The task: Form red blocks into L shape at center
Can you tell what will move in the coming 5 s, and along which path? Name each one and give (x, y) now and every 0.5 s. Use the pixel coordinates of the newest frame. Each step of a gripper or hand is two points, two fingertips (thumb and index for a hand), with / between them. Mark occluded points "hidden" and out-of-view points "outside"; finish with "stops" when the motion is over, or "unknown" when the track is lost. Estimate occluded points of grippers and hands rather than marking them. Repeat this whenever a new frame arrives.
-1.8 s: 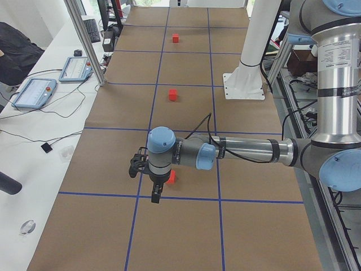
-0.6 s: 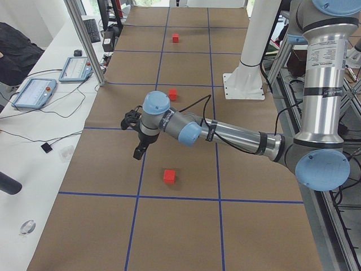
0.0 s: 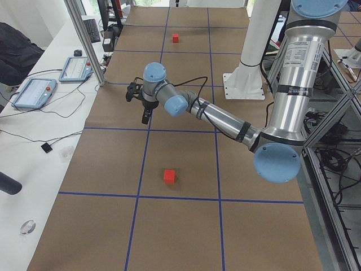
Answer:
red cube: hidden (173, 95) (173, 95) (173, 95) (173, 95) (173, 95) (173, 95) (171, 89) (168, 83) stops
robot's left gripper: (145, 124)/(150, 109) (157, 105)/(159, 92) (167, 94)/(168, 83) (170, 90)/(171, 81) (169, 92)/(170, 83) (171, 96)/(172, 87) (173, 99)/(174, 90) (173, 96)/(173, 91) (169, 85)/(169, 80) (167, 83)/(167, 78) (166, 85)/(167, 80)

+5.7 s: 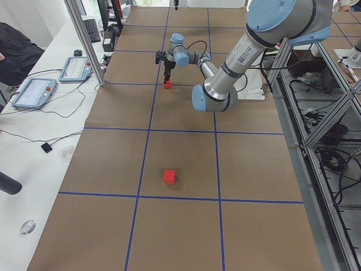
red cube: hidden hidden hidden (175, 38) (175, 38) (175, 38) (173, 39) (171, 39) (173, 47) (181, 64) (183, 74)
robot's left gripper: (165, 83)/(165, 76) (158, 76)/(158, 66) (154, 77)/(153, 66) (154, 81)/(153, 70) (154, 82)/(153, 71) (154, 83)/(153, 72) (155, 84)/(153, 73) (156, 91)/(156, 80) (151, 107)/(153, 96) (144, 121)/(148, 109) (143, 125)/(147, 113)
robot's right gripper: (177, 9)/(176, 5) (176, 12)/(174, 8) (176, 27)/(176, 23) (176, 34)/(176, 29) (176, 37)/(176, 32) (176, 39)/(176, 34) (176, 39)/(176, 36) (173, 39)/(173, 36) (173, 47)/(172, 44) (184, 66)/(182, 62) (184, 80)/(183, 76)

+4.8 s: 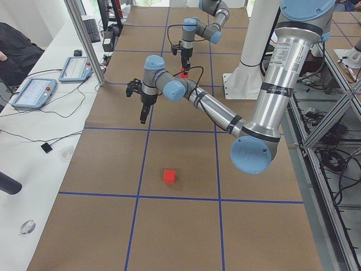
red cube: (184, 73) (181, 75) (178, 77) (175, 79) (173, 80) hidden hidden hidden hidden hidden hidden
robot's left gripper: (143, 123)/(148, 112) (142, 126)/(147, 115) (142, 127)/(147, 115) (142, 128)/(147, 116) (142, 128)/(147, 116) (142, 128)/(146, 116) (142, 128)/(146, 116) (142, 128)/(146, 116) (142, 128)/(146, 116) (142, 132)/(147, 120) (153, 154)/(158, 140)
robot's right gripper: (185, 74)/(184, 70) (181, 82)/(181, 78) (178, 83)/(178, 78) (175, 81)/(175, 77) (174, 82)/(174, 77) (173, 83)/(173, 78) (172, 84)/(172, 79) (171, 83)/(171, 78) (171, 83)/(171, 77) (168, 81)/(169, 74) (166, 79)/(167, 72)

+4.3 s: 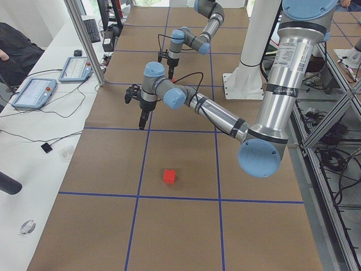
red cube: (169, 177) (169, 177) (169, 177) (169, 177) (169, 177) (169, 177) (169, 177) (169, 177) (162, 165) (152, 149) (145, 132)
robot's left gripper: (142, 129)/(146, 117) (148, 146)/(153, 132) (157, 174)/(161, 159) (160, 184)/(162, 167) (162, 183)/(164, 166) (165, 181)/(167, 165) (170, 183)/(172, 167) (170, 185)/(172, 170) (168, 179)/(169, 170) (155, 166)/(156, 157) (145, 132)/(143, 126)
robot's right gripper: (169, 82)/(170, 75) (167, 80)/(168, 73) (165, 75)/(166, 69) (164, 71)/(166, 64) (163, 68)/(164, 62) (162, 66)/(164, 60) (162, 66)/(164, 60) (162, 66)/(164, 60) (162, 66)/(164, 60) (162, 65)/(164, 59) (163, 58)/(163, 51)

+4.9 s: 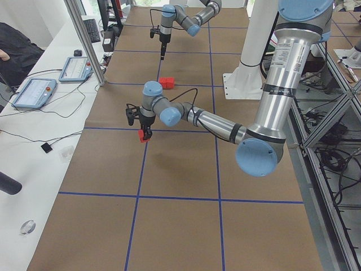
red cube: (144, 135) (152, 117) (161, 99) (162, 92) (160, 90) (158, 88) (159, 88) (160, 88) stops
robot's left gripper: (145, 140)/(143, 132) (156, 105)/(150, 100) (167, 97)/(160, 94) (164, 90)/(157, 88) (163, 88)/(156, 87) (162, 88)/(155, 88) (165, 88)/(158, 88) stops
robot's right gripper: (163, 60)/(164, 54) (165, 46)/(164, 40) (168, 36)/(166, 30) (170, 34)/(168, 29) stops

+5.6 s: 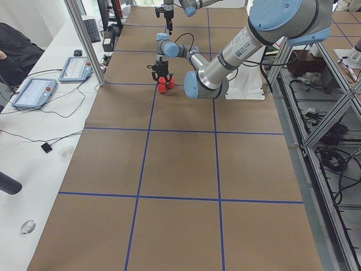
human hand: (3, 55)/(6, 58) outside outside outside (7, 47)/(2, 50) stops
robot's left gripper: (166, 88)/(159, 87) (166, 87)/(159, 86) (166, 87)/(159, 86) (166, 87)/(159, 86) (167, 87)/(158, 85) (168, 86)/(156, 84) (162, 84)/(150, 81) (161, 96)/(151, 89) (158, 116)/(153, 106) (146, 138)/(147, 126) (142, 174)/(148, 157)
robot's right gripper: (171, 34)/(169, 29) (171, 34)/(169, 29) (171, 34)/(169, 29) (171, 34)/(169, 29) (171, 34)/(169, 29) (170, 34)/(168, 29) (168, 32)/(166, 26) (166, 28)/(165, 23) (167, 19)/(166, 14) (169, 10)/(168, 5) (175, 6)/(175, 2)

